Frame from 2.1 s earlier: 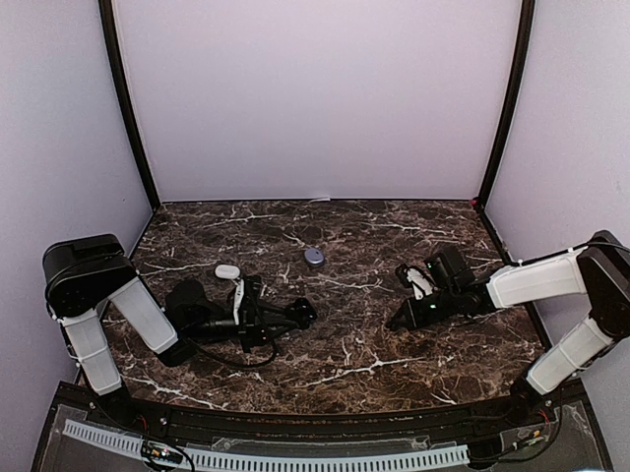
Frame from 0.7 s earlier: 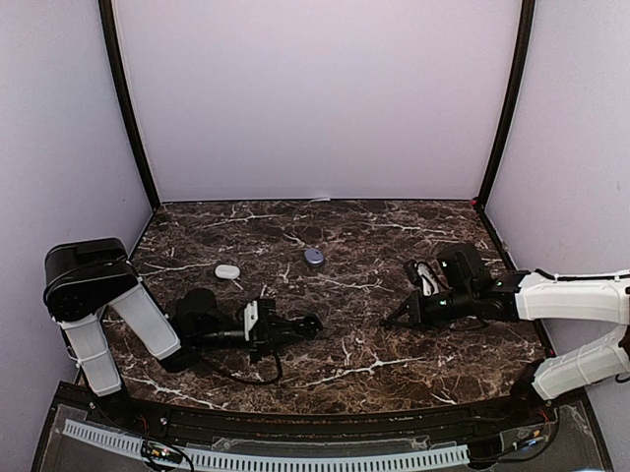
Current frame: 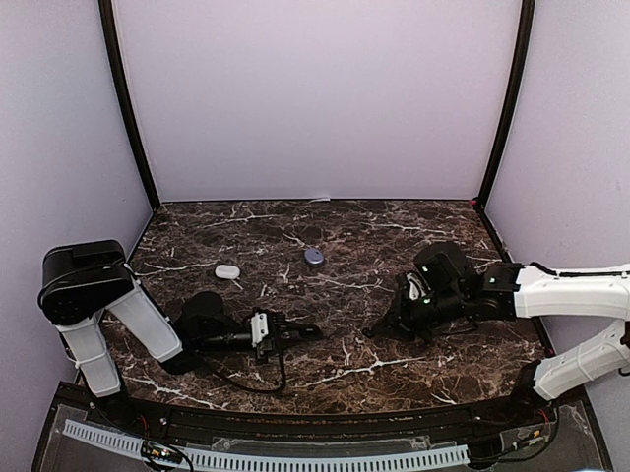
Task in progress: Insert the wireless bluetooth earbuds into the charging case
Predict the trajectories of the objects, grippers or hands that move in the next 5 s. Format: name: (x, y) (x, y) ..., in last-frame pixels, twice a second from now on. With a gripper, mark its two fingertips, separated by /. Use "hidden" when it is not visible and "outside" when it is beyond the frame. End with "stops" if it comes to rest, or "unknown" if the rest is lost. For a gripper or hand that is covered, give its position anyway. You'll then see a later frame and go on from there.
black charging case: (309, 333) (314, 324) (302, 317) (296, 319) (293, 321) (292, 322) (292, 323) (291, 323) (289, 324) stops
black earbud: (368, 333) (365, 340) (367, 360) (360, 367) (356, 371) (356, 371) (356, 371) hidden hidden hidden hidden
robot's left gripper: (305, 328)/(307, 339) (308, 319)/(310, 329) (297, 315)/(299, 324) (290, 316)/(292, 326) (287, 316)/(289, 326) (288, 319)/(290, 329) (287, 320)/(289, 330) (286, 322)/(288, 331) (285, 321)/(287, 330) (284, 321)/(286, 330) (280, 318)/(283, 327)
robot's right gripper: (373, 331)/(373, 331) (371, 338)/(372, 338) (370, 355)/(371, 355) (356, 353)/(369, 355) (369, 313)/(382, 306) (367, 319)/(374, 304) (373, 352)/(373, 345) (368, 371)/(367, 367) (361, 380)/(361, 372) stops

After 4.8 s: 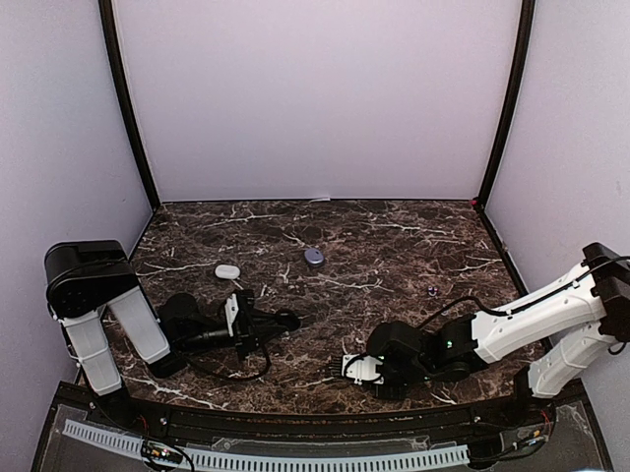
black charging case: (286, 321) (285, 320) (283, 320) (283, 320) (283, 320) (283, 320) (284, 321) (285, 324) (288, 330) (290, 337) (289, 340)
black earbud: hidden hidden hidden hidden hidden hidden hidden (337, 343) (318, 348) (297, 356) (288, 358)
robot's left gripper: (282, 318)/(284, 327) (280, 318)/(283, 327) (280, 318)/(283, 327) (280, 318)/(283, 327) (280, 318)/(283, 327) (280, 318)/(283, 327) (280, 318)/(283, 327) (281, 321)/(283, 330) (284, 327)/(285, 336) (288, 335)/(288, 345) (290, 339)/(289, 348)
robot's right gripper: (361, 383)/(361, 373) (357, 382)/(358, 372) (356, 381)/(356, 371) (356, 376)/(357, 366) (358, 370)/(359, 360) (359, 361)/(359, 358) (359, 352)/(359, 351) (343, 341)/(344, 341) (324, 345)/(324, 345) (305, 357)/(305, 356) (294, 357)/(294, 356)

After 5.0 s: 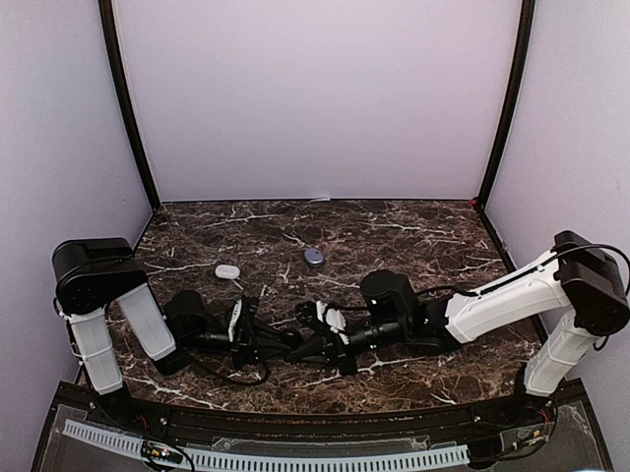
black charging case: (289, 340) (294, 340) (299, 339) (301, 337) (299, 332) (301, 328) (302, 325) (305, 332) (306, 339) (311, 342) (312, 349)
black earbud: (287, 358) (298, 345) (311, 334) (315, 329) (332, 307) (329, 305) (325, 304) (320, 302) (315, 316) (323, 333) (323, 339)
robot's left gripper: (290, 340)/(289, 349) (292, 338)/(290, 347) (292, 341)/(291, 350) (293, 339)/(292, 347) (293, 335)/(292, 342) (289, 325)/(289, 331) (293, 329)/(294, 333) (296, 337)/(297, 339) (297, 344)/(297, 345) (301, 346)/(299, 347) (304, 351)/(302, 352)
robot's right gripper: (295, 357)/(295, 357) (306, 340)/(306, 340) (313, 331)/(313, 330) (320, 329)/(320, 329) (340, 308)/(340, 308) (334, 298)/(334, 297) (332, 306)/(332, 305) (327, 304)/(326, 304) (320, 317)/(320, 316) (329, 336)/(329, 336) (329, 343)/(329, 342)

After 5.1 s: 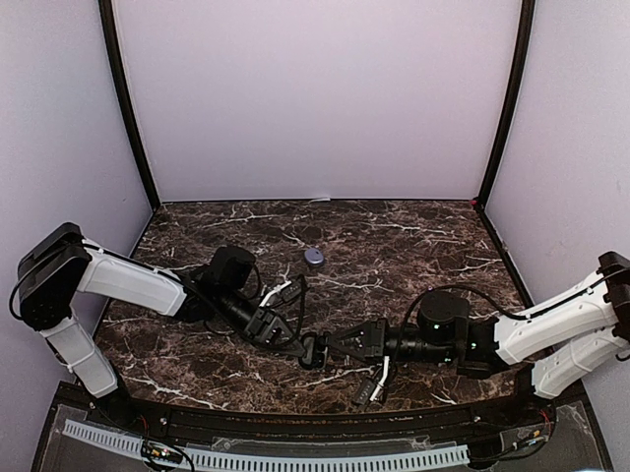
black charging case: (312, 351) (312, 352) (312, 354) (312, 357) (312, 361) (313, 363) (314, 363) (315, 361) (317, 354) (317, 346) (316, 338)
black earbud: (323, 340) (322, 344) (320, 347) (317, 351) (315, 354) (315, 355) (317, 356) (318, 355) (320, 347) (319, 339) (318, 332)
robot's left gripper: (304, 353)/(302, 354) (304, 354)/(302, 355) (303, 357)/(302, 357) (303, 359)/(301, 360) (303, 364)/(301, 365) (304, 365)/(302, 366) (305, 366)/(303, 367) (305, 364)/(304, 366) (307, 356)/(305, 358) (307, 349)/(305, 352) (306, 340)/(305, 343)
robot's right gripper: (329, 343)/(329, 343) (327, 347)/(327, 347) (324, 351)/(323, 350) (319, 353)/(319, 353) (318, 355)/(316, 354) (319, 354)/(314, 351) (325, 353)/(312, 337) (332, 356)/(325, 329) (350, 354)/(362, 290) (374, 305)/(394, 262) (360, 313)/(369, 299)

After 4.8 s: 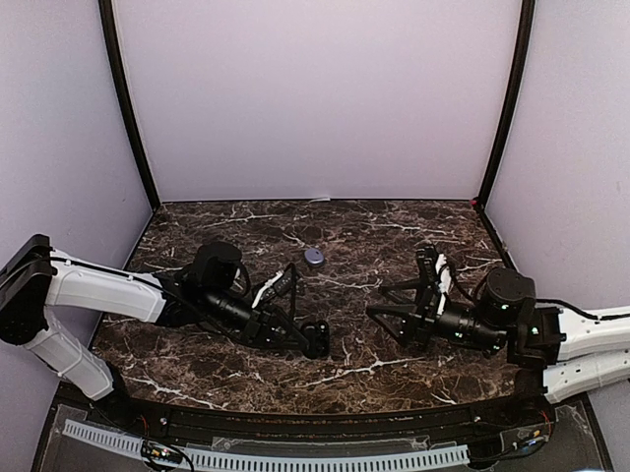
robot's right gripper: (368, 309)/(381, 289) (337, 329)/(344, 319) (322, 340)/(327, 332) (312, 333)/(317, 328) (316, 327)/(318, 325) (317, 331)/(318, 331) (313, 336)/(314, 335) (313, 332)/(319, 326) (347, 317)/(353, 312) (340, 342)/(343, 340) (318, 342)/(318, 341)

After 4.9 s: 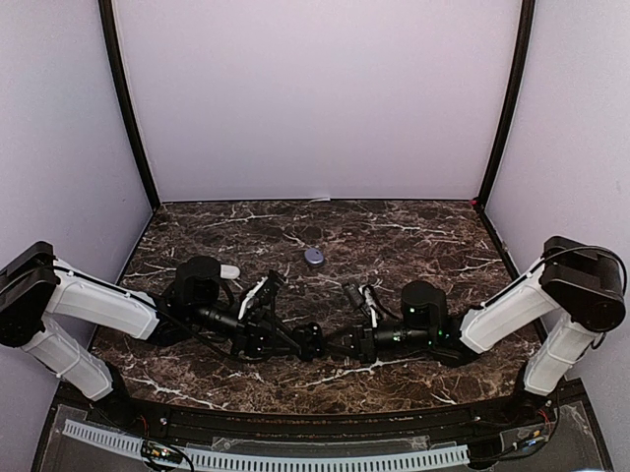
black charging case: (310, 340) (305, 340) (285, 314) (236, 286) (214, 293) (211, 304) (217, 309) stops
robot's left gripper: (300, 344)/(298, 350) (299, 342)/(296, 347) (281, 318)/(283, 323) (233, 286)/(238, 287) (207, 298)/(213, 296) (206, 309)/(212, 306) (211, 312)/(217, 310) (193, 307)/(219, 297) (195, 291)/(220, 284) (200, 287)/(221, 282) (203, 289)/(223, 286)
robot's right gripper: (321, 344)/(321, 343) (312, 341)/(312, 341) (340, 304)/(341, 303) (392, 271)/(409, 268) (395, 271)/(431, 270) (391, 267)/(427, 261) (389, 270)/(424, 264) (389, 272)/(423, 265) (359, 278)/(390, 268) (321, 280)/(350, 267) (311, 279)/(340, 266)

